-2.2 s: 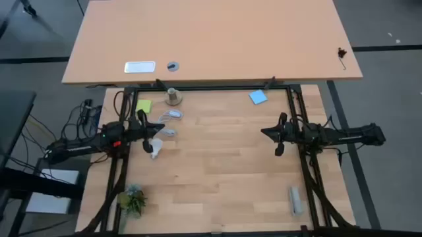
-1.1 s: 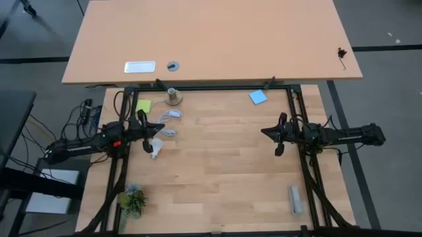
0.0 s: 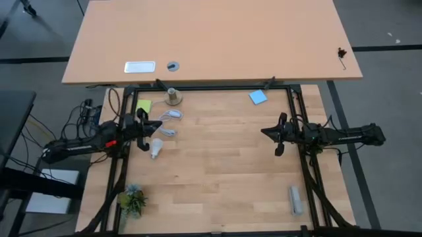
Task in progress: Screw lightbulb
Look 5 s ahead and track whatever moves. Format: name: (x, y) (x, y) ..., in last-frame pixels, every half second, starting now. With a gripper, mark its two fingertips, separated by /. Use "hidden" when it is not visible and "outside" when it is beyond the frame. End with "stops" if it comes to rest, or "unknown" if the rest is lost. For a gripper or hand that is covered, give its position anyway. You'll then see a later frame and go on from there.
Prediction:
metal lamp socket base: (173, 97) (173, 97) (173, 97) hidden hidden hidden hidden (196, 111) (212, 135) (214, 143) (212, 147)
white lightbulb: (156, 147) (156, 147) (156, 147) (156, 147) (156, 147) (156, 147) (156, 147) (156, 147) (151, 148) (146, 149) (150, 148)
white coiled power cord with switch: (169, 122) (169, 122) (169, 122) (169, 122) (169, 122) (169, 122) (169, 122) (173, 124) (174, 137) (174, 141) (173, 141)
robot's left gripper: (163, 122)/(163, 123) (167, 111)/(170, 114) (171, 102)/(175, 105) (177, 91)/(181, 95) (172, 89)/(176, 92) (170, 92)/(173, 95) (178, 95)/(178, 96) (196, 107)/(197, 108) (211, 134)/(211, 134) (213, 142)/(213, 142) (213, 144)/(214, 147)

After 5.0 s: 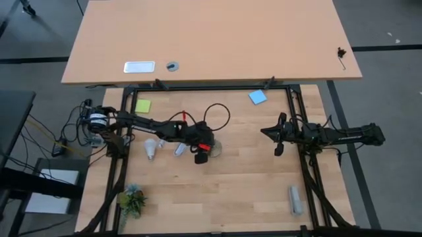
white lightbulb: (150, 148) (150, 148) (150, 148) hidden hidden hidden hidden hidden hidden (171, 137) (190, 131)
robot's left gripper: (213, 144)/(213, 147) (216, 136)/(217, 143) (185, 149)/(189, 154) (157, 156)/(163, 160) (151, 160)/(157, 163) (146, 159)/(154, 160) (146, 156)/(156, 158) (147, 156)/(157, 157) (153, 156)/(156, 157) (153, 152)/(157, 154) (188, 135)/(190, 139)

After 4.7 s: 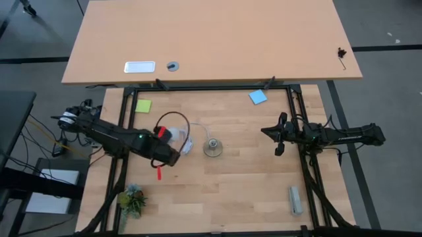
white lightbulb: (171, 137) (202, 127) (213, 132) (215, 131) (218, 134) (217, 135) (213, 135) stops
robot's left gripper: (166, 144)/(169, 147) (199, 130)/(201, 134) (212, 135)/(213, 139) (214, 131)/(214, 136) (219, 136)/(219, 140) (218, 136)/(218, 140) (211, 137)/(212, 141) (216, 138)/(216, 142) stops
robot's right gripper: (261, 130)/(261, 129) (261, 130)/(261, 129) (262, 127)/(262, 126) (275, 118)/(275, 117) (261, 123)/(261, 120) (228, 131)/(230, 119) (213, 135)/(214, 121) (211, 131)/(212, 118) (214, 135)/(216, 122) (216, 138)/(217, 126) (217, 131)/(218, 117)

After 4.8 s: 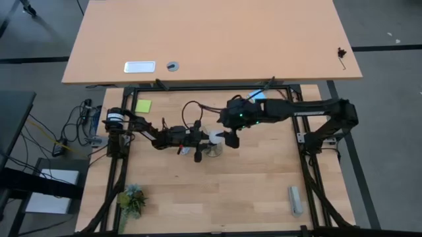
robot's right gripper: (217, 135)/(217, 122) (217, 136)/(217, 123) (215, 144)/(214, 131) (214, 147)/(213, 133) (213, 147)/(211, 134) (213, 146)/(212, 133) (213, 144)/(212, 131) (214, 143)/(212, 131) (214, 144)/(213, 131) (213, 144)/(211, 132) (210, 144)/(209, 131)

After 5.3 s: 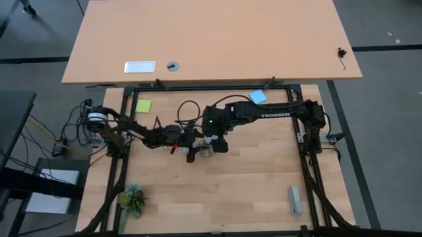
metal lamp socket base: (206, 147) (207, 147) (208, 147) (212, 146) (215, 146) stops
robot's right gripper: (210, 144)/(208, 131) (210, 144)/(208, 131) (212, 145)/(210, 132) (216, 145)/(214, 132) (215, 144)/(214, 132) (215, 144)/(214, 131) (215, 143)/(213, 130) (215, 141)/(211, 127) (219, 142)/(214, 131) (218, 138)/(215, 127) (218, 142)/(216, 128)

